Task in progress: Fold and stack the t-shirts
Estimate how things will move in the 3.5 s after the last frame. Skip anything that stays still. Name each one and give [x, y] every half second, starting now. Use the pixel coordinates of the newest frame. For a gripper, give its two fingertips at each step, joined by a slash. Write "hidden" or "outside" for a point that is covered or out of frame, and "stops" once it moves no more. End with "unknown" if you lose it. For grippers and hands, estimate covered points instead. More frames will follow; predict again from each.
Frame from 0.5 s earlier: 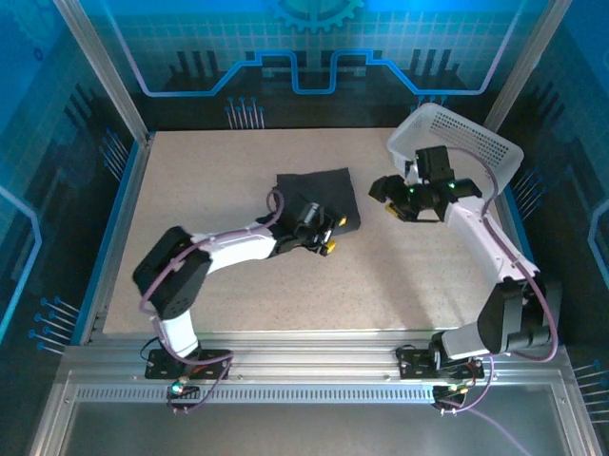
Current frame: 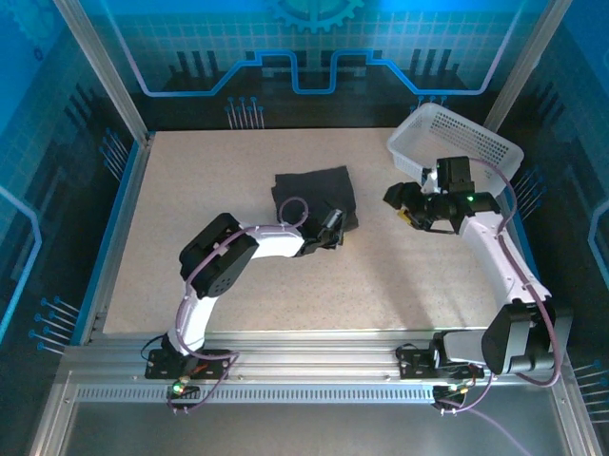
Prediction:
dark folded t-shirt: [315, 200] [250, 178] [194, 158] stops
robot's left gripper: [341, 231]/[342, 222] [279, 199]/[279, 198] [212, 174]/[212, 173] [205, 175]/[205, 174] [195, 174]/[212, 150] [176, 206]/[199, 179] [180, 251]/[211, 239] [195, 224]/[226, 221]
robot's right gripper: [385, 200]/[398, 212] [367, 198]/[379, 208] [348, 194]/[361, 204] [339, 182]/[351, 191] [333, 169]/[348, 178] [352, 157]/[374, 170] [398, 227]/[431, 230] [396, 213]/[427, 211]

